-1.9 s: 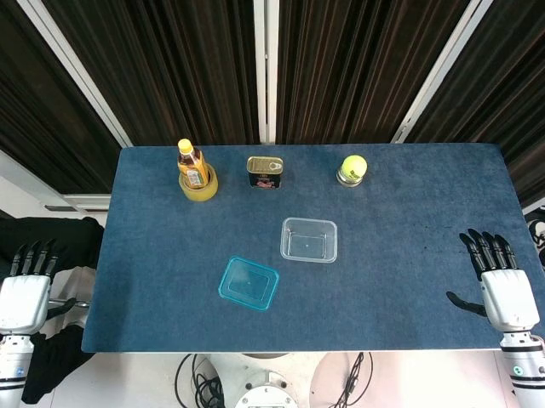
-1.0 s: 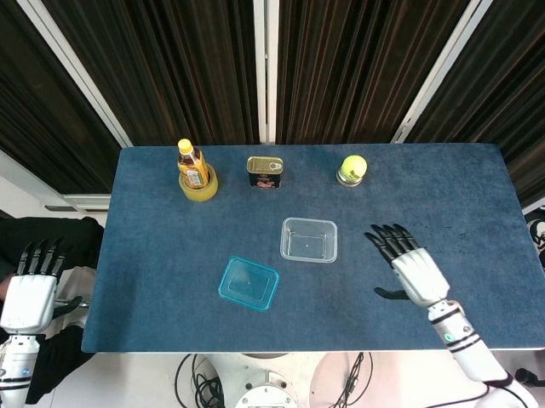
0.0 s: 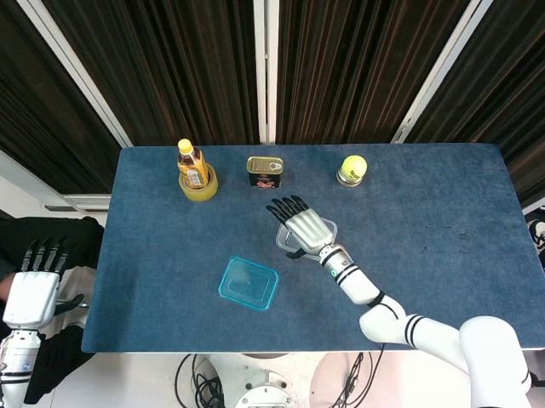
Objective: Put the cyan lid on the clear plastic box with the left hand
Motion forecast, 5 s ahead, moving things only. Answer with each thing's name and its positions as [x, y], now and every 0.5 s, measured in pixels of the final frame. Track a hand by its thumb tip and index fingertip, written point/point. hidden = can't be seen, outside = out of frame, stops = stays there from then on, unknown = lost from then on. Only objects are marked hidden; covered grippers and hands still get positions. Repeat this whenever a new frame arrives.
cyan plastic lid: [249, 283] [249, 283] [249, 283] [249, 283] [249, 283] [249, 283] [249, 283] [253, 277] [262, 247] [303, 241] [309, 236]
left robot hand: [83, 296]/[67, 239] [129, 300]/[139, 246] [173, 302]/[204, 253] [206, 301]/[243, 257] [227, 305]/[257, 261] [238, 302]/[261, 263] [239, 302]/[264, 261] [238, 298]/[264, 254] [241, 267]/[274, 223] [284, 256]/[320, 219] [296, 250]/[328, 216]
right robot hand: [286, 254]/[267, 207] [338, 254]/[328, 201] [397, 261]/[401, 204] [423, 273]/[441, 216] [425, 275]/[445, 218] [427, 277]/[449, 220] [430, 279]/[453, 222] [433, 279]/[457, 222] [433, 277]/[456, 220] [435, 278]/[461, 220] [437, 279]/[462, 221]

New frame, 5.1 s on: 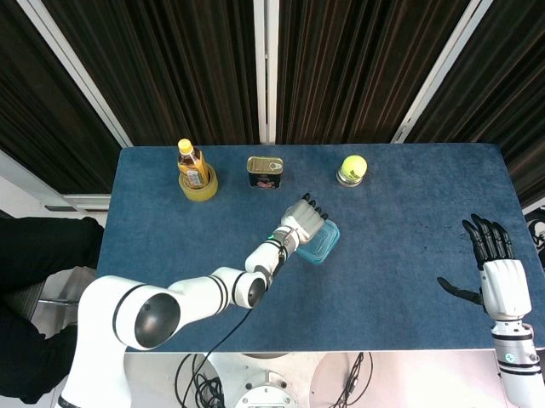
left robot hand: [296, 249]/[327, 216] [297, 247]/[326, 213] [297, 247]/[325, 213] [297, 246]/[324, 211] [297, 247]/[324, 212] [296, 247]/[323, 210] [287, 253]/[315, 214] [282, 257]/[310, 217] [279, 259]/[308, 219] [271, 266]/[304, 226] [262, 277]/[296, 237]
person's left hand: outside outside outside outside outside [2, 260]/[1, 268] [2, 258]/[1, 265] [6, 237]/[6, 245] [22, 210]/[23, 219] [31, 223]/[28, 231] [24, 230]/[29, 233]
person's right hand: outside outside outside outside outside [2, 292]/[8, 294] [5, 278]/[12, 281] [8, 286]/[15, 290] [22, 317]/[29, 322] [24, 320]/[29, 334] [14, 326]/[19, 340]

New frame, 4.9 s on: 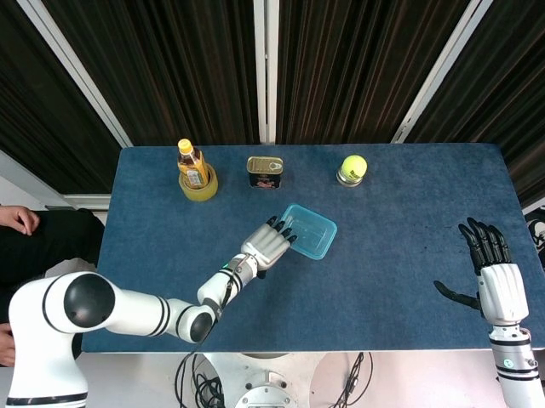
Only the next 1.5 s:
left robot hand: [262, 277]/[296, 237] [263, 278]/[296, 238] [264, 264]/[293, 219] [190, 244]/[197, 194]
right robot hand: [434, 282]/[459, 225] [434, 282]/[458, 225] [441, 282]/[466, 225] [454, 284]/[481, 224]
person's left hand: [25, 231]/[29, 234] [23, 226]/[27, 228] [21, 220]/[23, 221] [20, 221]/[22, 219]

